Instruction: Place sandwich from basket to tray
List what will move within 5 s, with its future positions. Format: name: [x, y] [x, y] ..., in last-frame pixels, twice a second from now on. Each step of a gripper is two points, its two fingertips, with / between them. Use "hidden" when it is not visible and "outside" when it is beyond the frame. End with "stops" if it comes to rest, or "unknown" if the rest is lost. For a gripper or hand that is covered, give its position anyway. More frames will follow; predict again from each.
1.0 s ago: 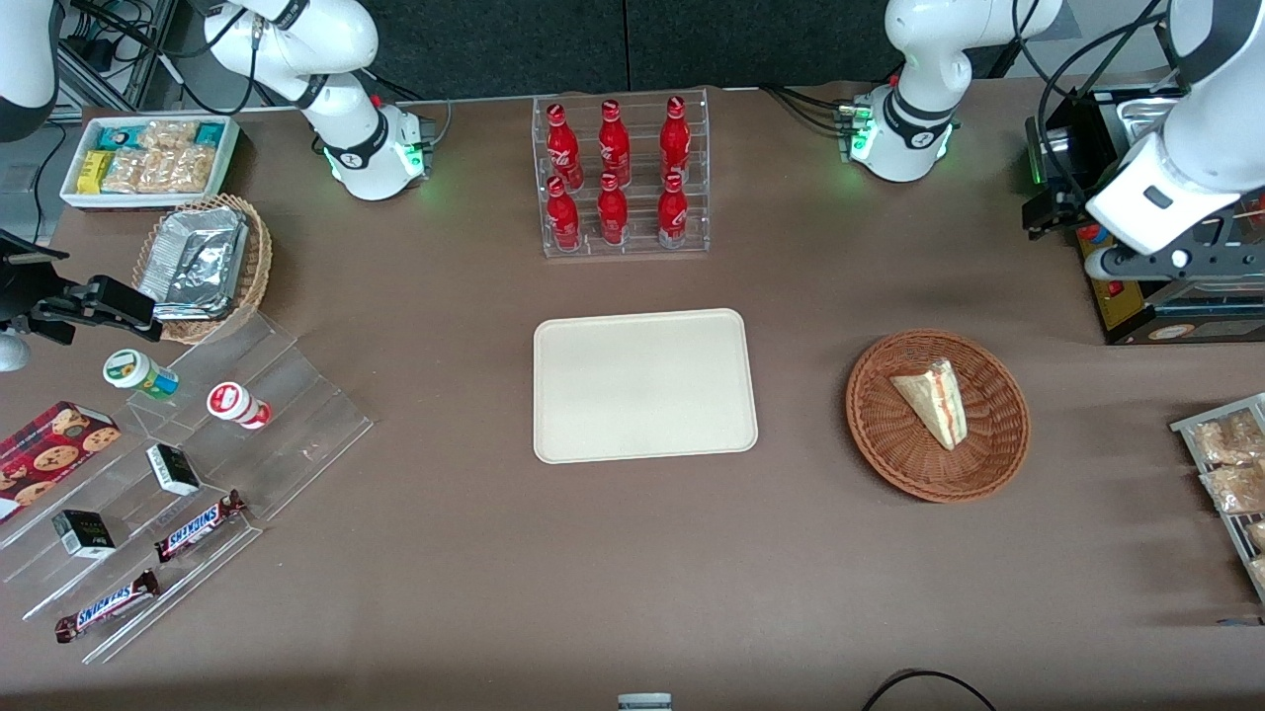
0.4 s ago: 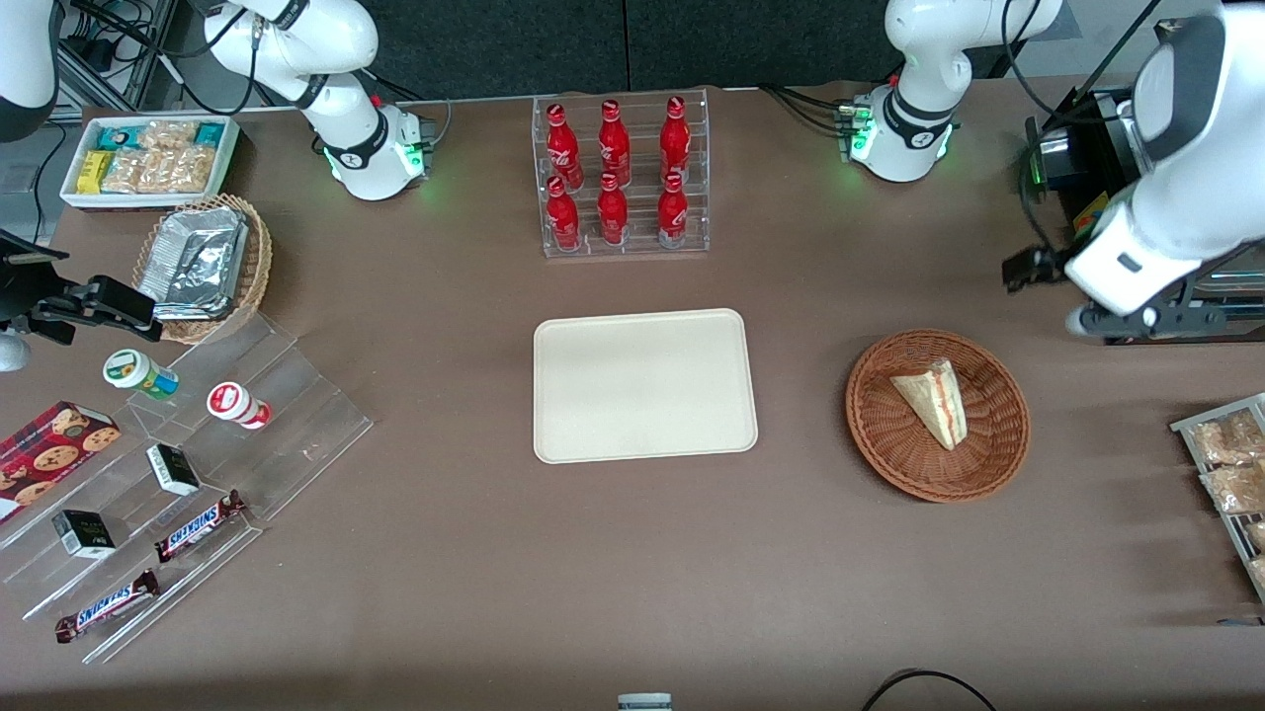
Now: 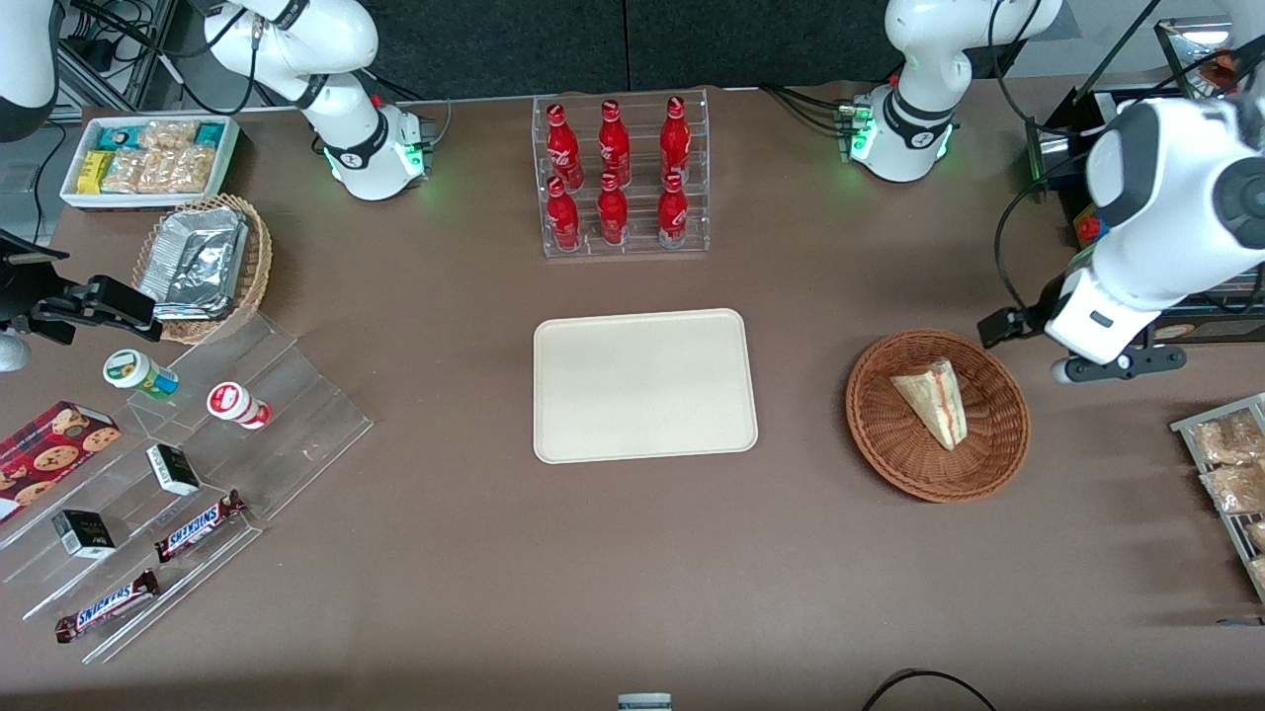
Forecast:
wrapped triangular sandwich: [933, 401] [933, 401] [933, 401] [933, 401] [931, 403] [887, 402] [794, 396] [716, 392] [684, 393] [658, 395] [657, 395]
gripper: [987, 342]/[1052, 333] [955, 384]/[1006, 361] [934, 395]/[978, 368] [918, 390]/[958, 366] [922, 385]/[936, 377] [919, 385]/[927, 381] [822, 371]/[831, 369] [697, 359]/[706, 359] [656, 367]/[665, 367] [653, 371]/[665, 370] [634, 374]/[681, 370]

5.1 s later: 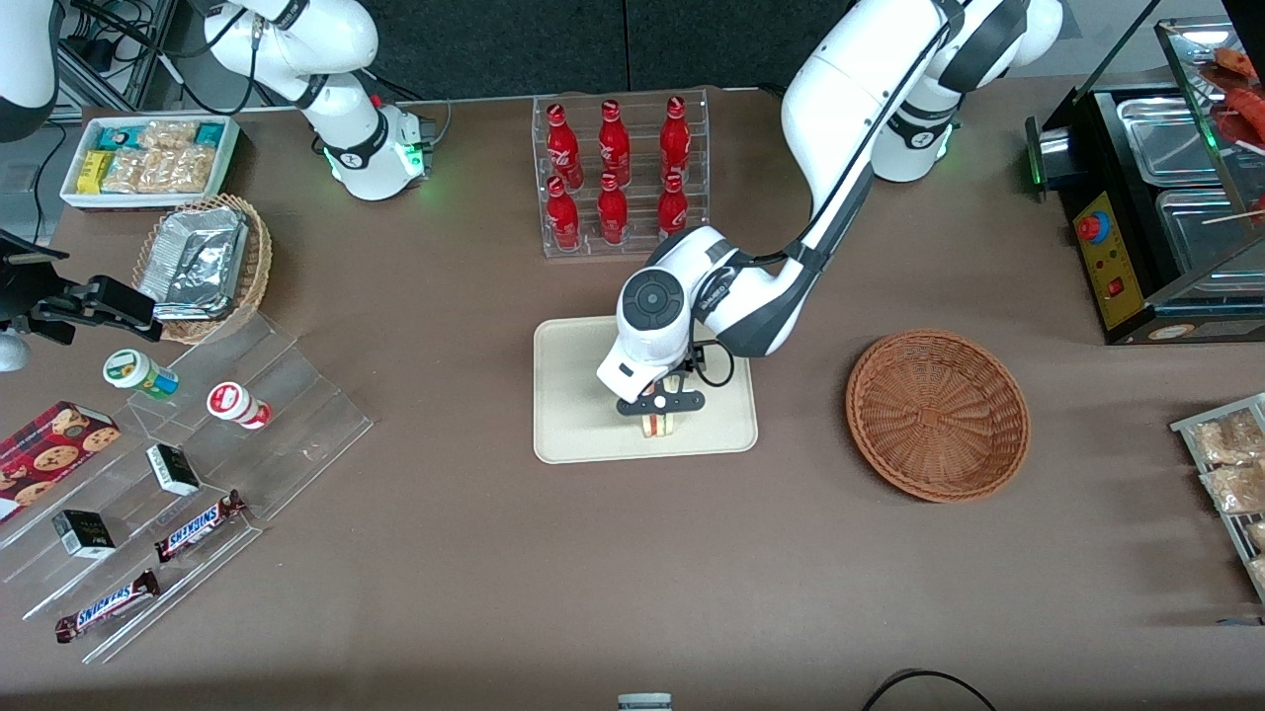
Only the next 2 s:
gripper: [631, 377]/[683, 372] [661, 397]/[717, 396] [781, 396]/[845, 405] [944, 369]/[1019, 376] [1021, 318]/[1103, 320]

